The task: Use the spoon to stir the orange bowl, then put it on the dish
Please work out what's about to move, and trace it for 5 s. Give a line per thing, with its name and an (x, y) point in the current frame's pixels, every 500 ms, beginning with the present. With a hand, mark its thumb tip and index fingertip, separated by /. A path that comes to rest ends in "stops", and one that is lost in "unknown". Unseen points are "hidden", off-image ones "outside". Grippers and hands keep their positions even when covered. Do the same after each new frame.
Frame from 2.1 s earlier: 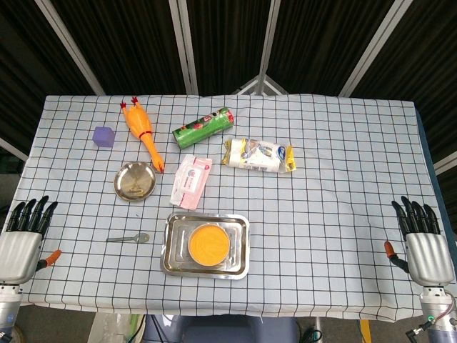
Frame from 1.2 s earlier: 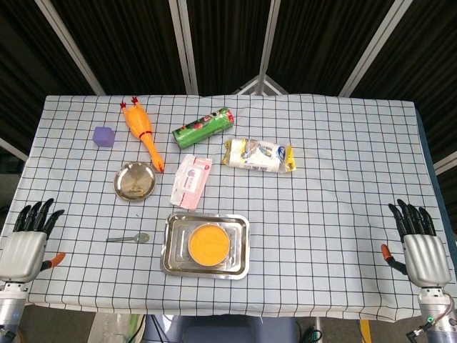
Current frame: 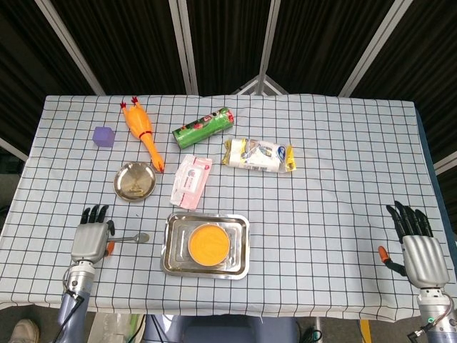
metal spoon: (129, 239) (129, 239) (128, 239) (135, 234) (156, 231) (183, 233) (192, 235) stops
left robot hand: (113, 243)/(113, 234) (118, 244)/(118, 236) (118, 242)/(118, 236) (125, 235)/(125, 230) (145, 231)/(147, 225) (170, 232)/(172, 225) (174, 232)/(178, 217) (170, 231)/(176, 205) (177, 232)/(186, 212) (185, 234)/(192, 221) (188, 235)/(193, 225)

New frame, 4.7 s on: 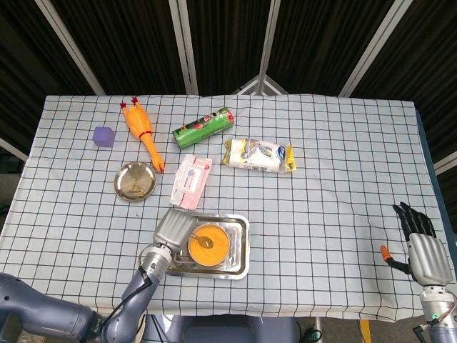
metal spoon: (194, 236) (194, 236) (195, 236) (196, 234) (201, 229) (198, 233) (198, 237) (196, 237) (200, 229) (199, 232) (202, 236)
left robot hand: (187, 235)/(193, 224) (188, 235)/(194, 225) (189, 235)/(195, 225) (190, 234)/(198, 223) (196, 228)/(207, 217) (198, 234)/(211, 224) (199, 237)/(211, 227) (196, 237)/(207, 227) (201, 232)/(211, 222) (199, 234)/(210, 224) (202, 238)/(213, 228)

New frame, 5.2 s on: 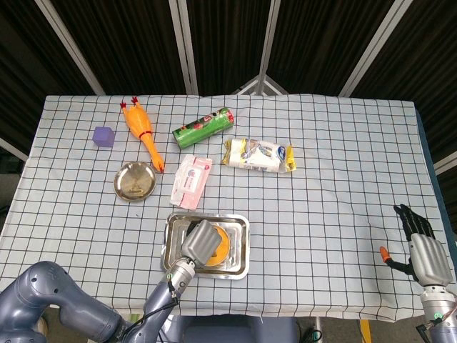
metal spoon: (204, 239) (204, 231) (201, 226) (201, 224) (203, 225) (198, 223) (201, 224) (202, 228) (202, 231) (201, 231) (200, 238)
left robot hand: (204, 240)/(215, 230) (205, 233)/(216, 223) (202, 229)/(214, 217) (203, 227)/(216, 214) (204, 228)/(217, 216) (200, 227)/(212, 216) (202, 227)/(214, 216) (203, 232)/(217, 221) (202, 234)/(215, 225) (200, 233)/(213, 224) (199, 238)/(212, 229)

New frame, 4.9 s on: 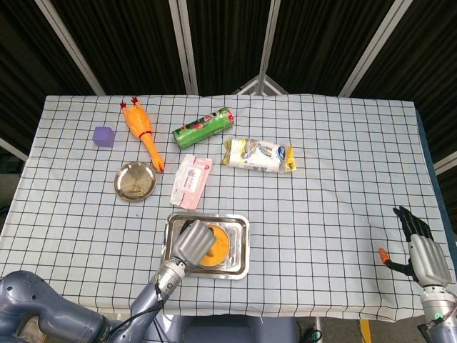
metal spoon: (200, 239) (201, 230) (201, 228) (197, 229) (191, 220) (151, 190) (127, 186) (123, 192) (121, 195) stops
left robot hand: (199, 239)/(212, 230) (201, 232)/(212, 223) (200, 230)/(212, 219) (196, 231)/(209, 219) (192, 222)/(203, 210) (154, 191)/(162, 174) (127, 183)/(132, 161) (123, 188)/(128, 165) (122, 190)/(126, 163) (118, 191)/(121, 158) (102, 199)/(104, 156)

